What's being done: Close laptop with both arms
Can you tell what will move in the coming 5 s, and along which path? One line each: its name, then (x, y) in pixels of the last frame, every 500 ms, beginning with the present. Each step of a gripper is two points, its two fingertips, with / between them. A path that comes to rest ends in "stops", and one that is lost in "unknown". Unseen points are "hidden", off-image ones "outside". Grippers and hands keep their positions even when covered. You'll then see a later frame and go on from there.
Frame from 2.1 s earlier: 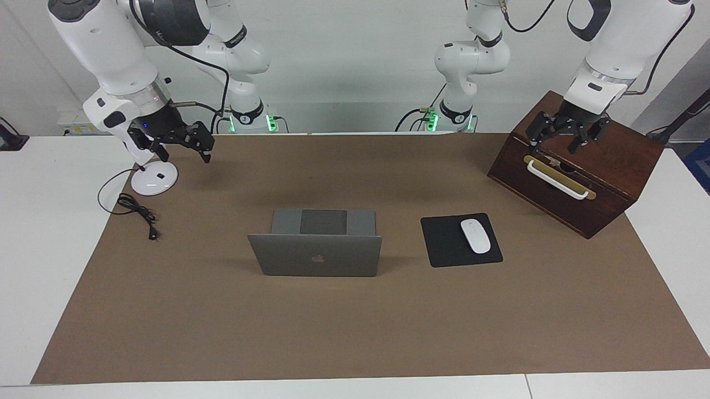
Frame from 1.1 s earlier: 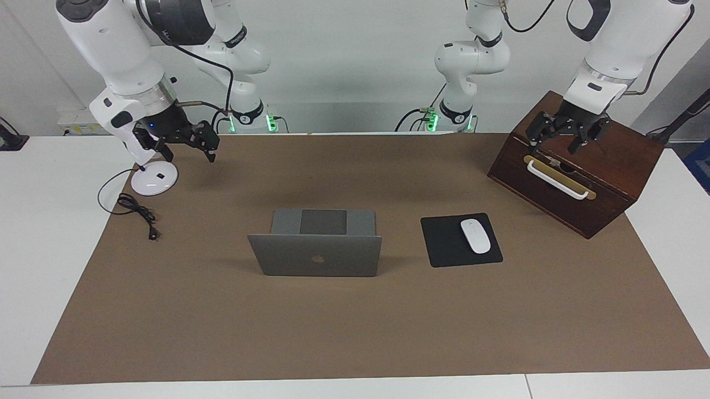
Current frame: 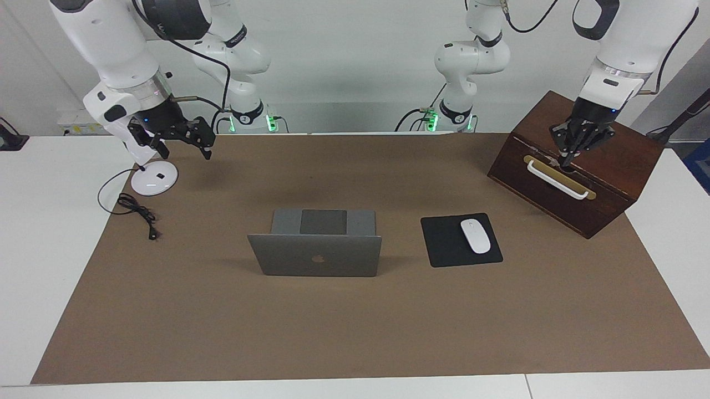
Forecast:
robot's left gripper: (564, 162)/(564, 162) (543, 187)/(544, 187) (485, 206)/(486, 206) (435, 212)/(435, 213) (386, 197)/(387, 197) (374, 208)/(375, 208) (369, 217)/(369, 217) (367, 224)/(367, 224) stops
robot's right gripper: (168, 156)/(207, 157) (172, 160)/(212, 159) (190, 187)/(228, 184) (219, 199)/(241, 196) (250, 223)/(250, 223) (259, 246)/(260, 246) (273, 258)/(273, 258) (274, 262)/(274, 262) (279, 264)/(279, 264) (293, 254)/(293, 254) (299, 241)/(300, 241)

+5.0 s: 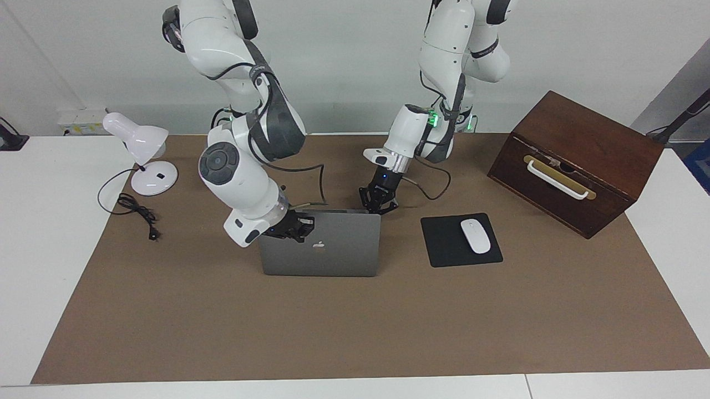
robot's left gripper: (368, 224)/(368, 224) (368, 224)/(368, 224) (368, 224)/(368, 224) (368, 224)/(368, 224) (368, 224)/(368, 224) (368, 224)/(368, 224) (368, 224)/(368, 224) (368, 224)/(368, 224) (368, 224)/(368, 224) (374, 223)/(374, 223) (391, 204)/(391, 204)
robot's right gripper: (300, 240)/(300, 240) (301, 231)/(301, 231) (300, 228)/(301, 228) (301, 232)/(301, 232) (302, 237)/(302, 237) (305, 237)/(305, 237) (306, 237)/(306, 237) (307, 233)/(307, 233) (290, 217)/(293, 216) (254, 194)/(286, 192) (235, 175)/(272, 174)

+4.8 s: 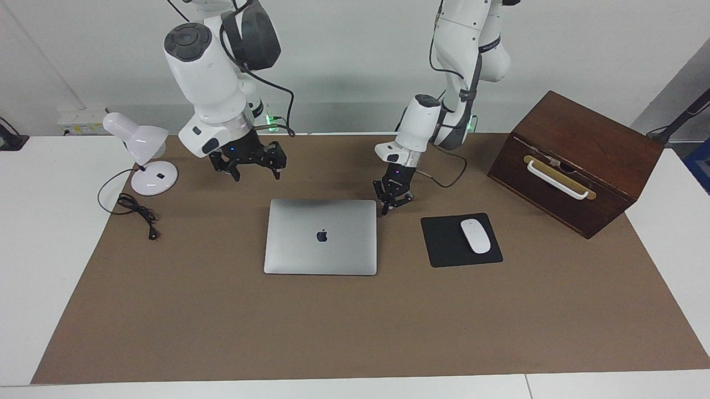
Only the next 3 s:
robot's left gripper: (384, 215)/(384, 215) (418, 177)/(418, 177) (477, 143)/(482, 145) (520, 135)/(554, 138) (545, 140)/(580, 138) (544, 157)/(578, 155) (543, 154)/(577, 152)
robot's right gripper: (239, 179)/(276, 177) (223, 167)/(261, 167) (205, 162)/(245, 160) (192, 169)/(233, 167) (185, 169)/(226, 167) (176, 169)/(217, 167) (173, 169)/(213, 167)

